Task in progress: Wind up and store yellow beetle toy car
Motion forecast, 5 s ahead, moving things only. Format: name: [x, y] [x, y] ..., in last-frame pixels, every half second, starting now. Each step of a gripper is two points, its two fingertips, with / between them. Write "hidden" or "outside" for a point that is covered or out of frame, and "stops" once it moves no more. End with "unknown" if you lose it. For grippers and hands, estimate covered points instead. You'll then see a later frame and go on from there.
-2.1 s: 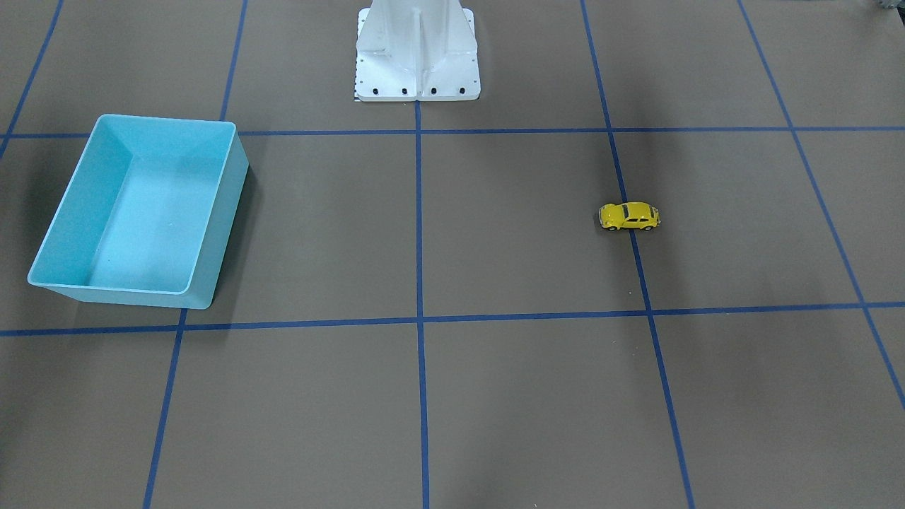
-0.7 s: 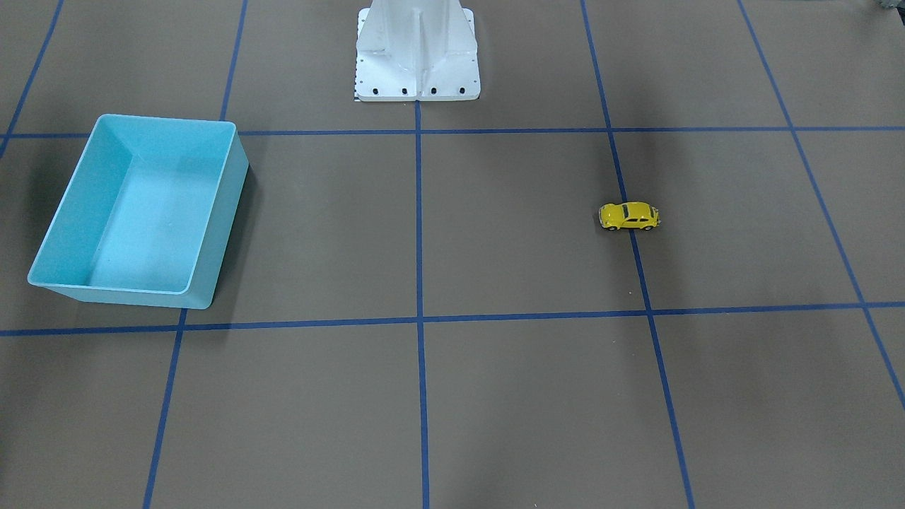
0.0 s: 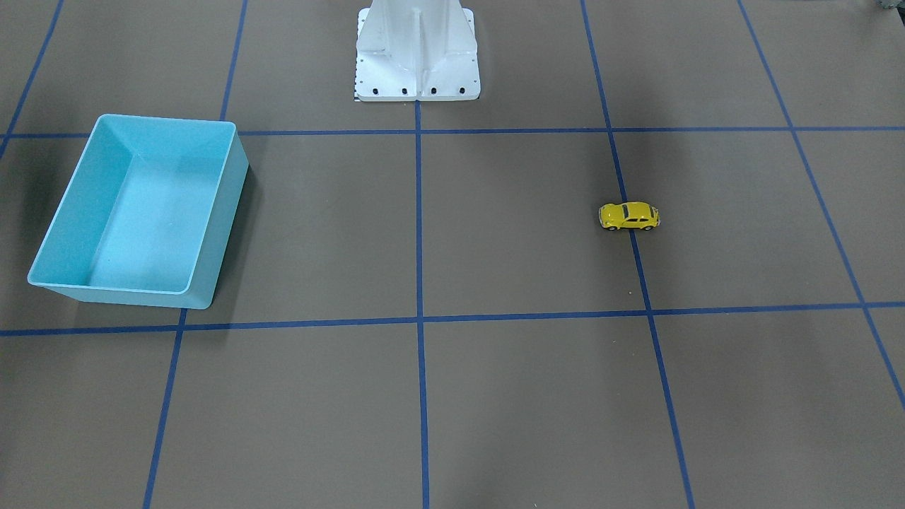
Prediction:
robot's left gripper: outside outside [831, 105]/[772, 75] [722, 114]/[681, 74] [662, 156]/[638, 114] [638, 188]/[623, 146] [630, 204]/[617, 163] [621, 219]/[609, 177] [623, 227]/[611, 186] [619, 234]/[607, 193] [620, 235]/[608, 194]

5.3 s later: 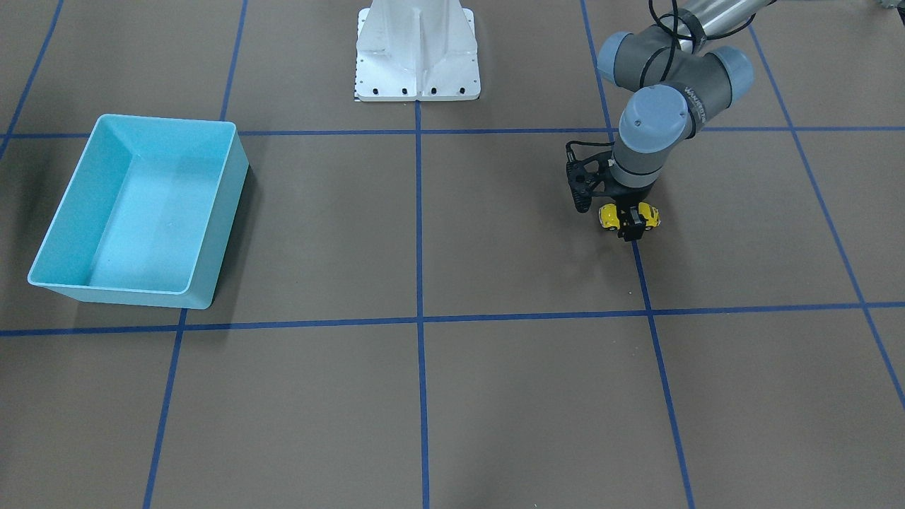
yellow beetle toy car: [629, 216] [629, 216] [629, 216] [627, 216] [621, 214] [616, 212] [613, 210] [611, 207] [609, 211] [609, 219] [611, 225]
robot's left gripper: [621, 235]/[608, 194] [619, 234]/[608, 197] [617, 236]/[607, 200] [614, 231]/[608, 208] [606, 229]/[601, 206] [599, 225]/[593, 202] [599, 223]/[592, 201] [596, 221]/[589, 198] [595, 225]/[588, 202] [593, 237]/[587, 214] [596, 238]/[591, 216]

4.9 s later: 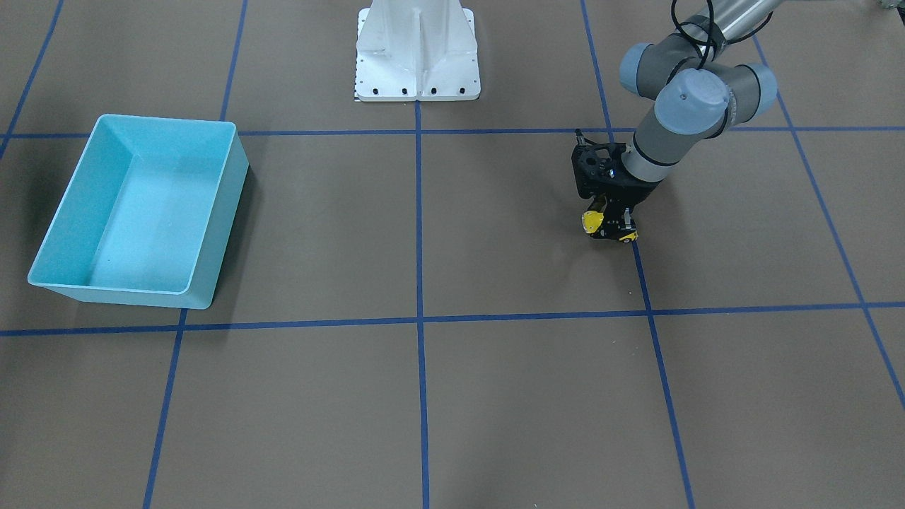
yellow beetle toy car: [609, 225] [618, 224] [626, 222] [638, 219] [650, 216] [662, 213] [673, 211] [676, 211] [670, 211] [544, 200] [414, 189]
robot's left gripper: [596, 237]/[591, 215] [599, 239]/[594, 217] [610, 235]/[606, 213] [624, 230]/[620, 208] [634, 226]/[630, 204] [646, 220]/[642, 198] [659, 220]/[655, 198] [661, 220]/[658, 199] [666, 228]/[662, 201] [677, 232]/[670, 192] [686, 232]/[679, 191]

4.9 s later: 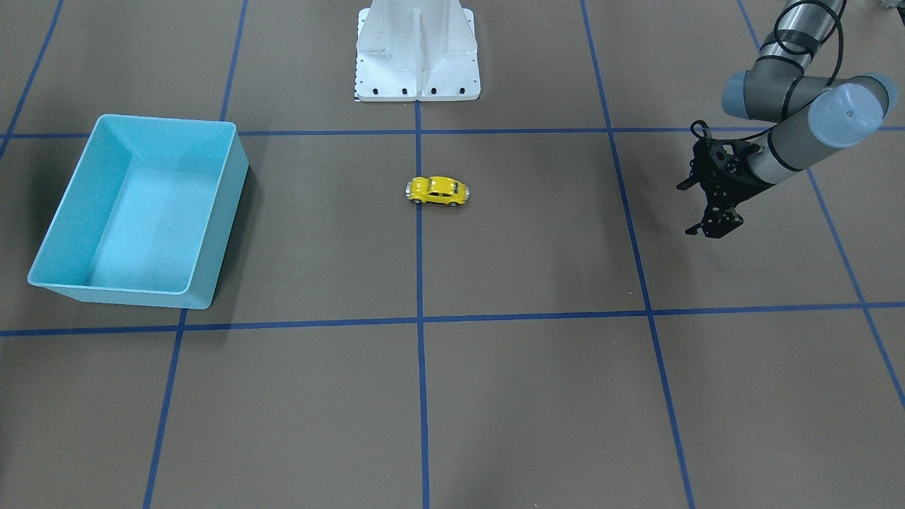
yellow beetle toy car: [437, 191] [308, 179] [279, 175] stops
robot's left gripper: [686, 232]/[678, 191] [693, 234]/[684, 192] [716, 238]/[695, 195] [782, 256]/[742, 218] outside/[848, 231] outside outside outside outside outside outside
robot's right gripper: outside outside outside outside [26, 293]/outside [167, 291]/[125, 260] [256, 267]/[221, 231] [298, 235]/[279, 190] [286, 215]/[280, 167] [291, 188]/[287, 142] [277, 179]/[275, 134]

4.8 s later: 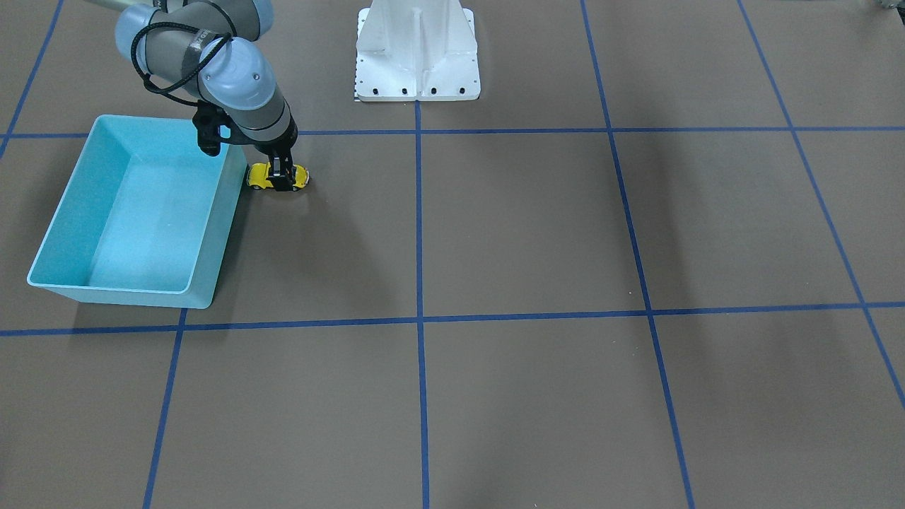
yellow beetle toy car: [279, 175] [279, 175] [279, 175] [279, 175] [280, 173] [283, 170] [288, 167] [285, 165] [235, 174] [186, 182] [155, 191]
robot's right gripper: [289, 180]/[286, 135] [264, 177]/[262, 132] [268, 179]/[265, 136] [271, 184]/[268, 141] [279, 185]/[275, 148] [285, 181]/[282, 156] [297, 176]/[294, 154] [294, 175]/[291, 153] [259, 199]/[252, 176] [205, 215]/[195, 192] [156, 188]/[137, 170]

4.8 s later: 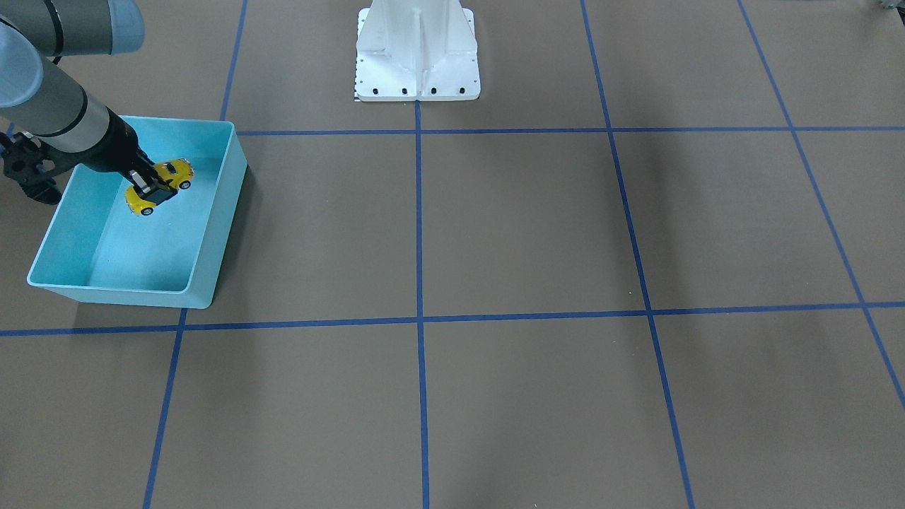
yellow beetle toy car: [158, 187] [151, 197] [143, 207] [140, 216] [151, 222] [158, 228] stops
robot's right gripper: [171, 197]/[156, 177] [139, 186]/[115, 173] [146, 199]/[119, 192] [153, 214]/[127, 210] [166, 218]/[140, 215] [173, 228]/[148, 227] [180, 229]/[154, 228] [189, 225]/[140, 222] [189, 248]/[135, 243] [113, 310]/[50, 309] outside

